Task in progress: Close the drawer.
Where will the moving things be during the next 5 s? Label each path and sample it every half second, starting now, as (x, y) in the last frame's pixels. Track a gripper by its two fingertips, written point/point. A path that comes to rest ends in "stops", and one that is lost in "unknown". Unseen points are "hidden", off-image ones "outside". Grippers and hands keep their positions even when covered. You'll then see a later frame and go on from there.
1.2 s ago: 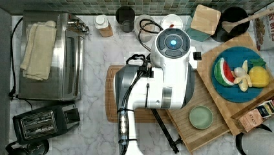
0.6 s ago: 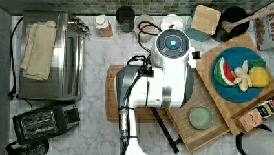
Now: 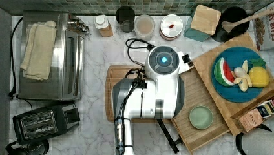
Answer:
wooden drawer with black handle: (191, 108) (191, 108) (191, 108) (191, 108) (191, 108) (191, 108) (193, 107) (197, 105) (201, 103) (213, 96) (223, 90)
small green bowl: (201, 117) (201, 117) (201, 117) (201, 117) (201, 117) (201, 117) (203, 116) (207, 114) (212, 111) hidden hidden
gripper: (158, 78)/(154, 77) (148, 85)/(144, 84) (140, 91)/(136, 92) (134, 104)/(131, 105) (139, 115)/(136, 117) (154, 122)/(151, 124) (161, 123)/(158, 125) (164, 123)/(161, 124) (171, 119)/(169, 121) (184, 113)/(181, 115) (195, 106)/(193, 108)

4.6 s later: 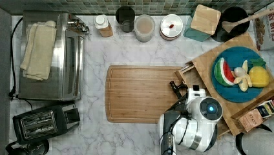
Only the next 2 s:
wooden drawer with black handle: (215, 95) (224, 90) (225, 89) (227, 88) (228, 87)
gripper: (187, 111)/(184, 113) (197, 105)/(195, 107) (200, 103)/(197, 105) stops

